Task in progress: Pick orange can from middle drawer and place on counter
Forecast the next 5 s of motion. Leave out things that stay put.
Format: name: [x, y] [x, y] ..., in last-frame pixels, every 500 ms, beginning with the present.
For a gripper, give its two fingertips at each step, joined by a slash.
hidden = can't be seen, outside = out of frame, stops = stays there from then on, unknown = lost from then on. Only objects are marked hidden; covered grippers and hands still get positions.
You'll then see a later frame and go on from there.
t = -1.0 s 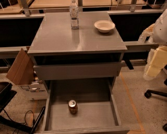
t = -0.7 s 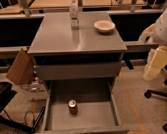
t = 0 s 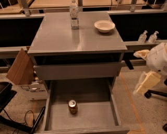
robot gripper: [134, 54]/[135, 94] [124, 64]/[121, 98] [117, 66]/[112, 97] [114, 68]/[109, 99] [105, 75]/[100, 105] [94, 81]/[90, 110] [83, 88]/[79, 115] [76, 93]/[71, 119] [76, 94]/[71, 118] [73, 96]/[69, 116] [69, 100]/[68, 111]

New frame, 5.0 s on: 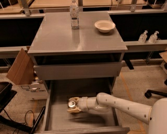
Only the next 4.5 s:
orange can: [72, 108] [74, 102] [79, 92] [75, 71] [71, 50] [63, 35] [49, 33] [46, 37] [45, 39] [44, 39]
robot gripper: [69, 100]/[68, 111] [71, 94]/[69, 104] [75, 83]/[73, 92] [70, 61]/[68, 69] [66, 39]/[63, 45] [58, 24]/[54, 29] [43, 22]/[39, 27] [40, 27]/[36, 34] [40, 29]/[35, 37] [40, 28]/[34, 38]

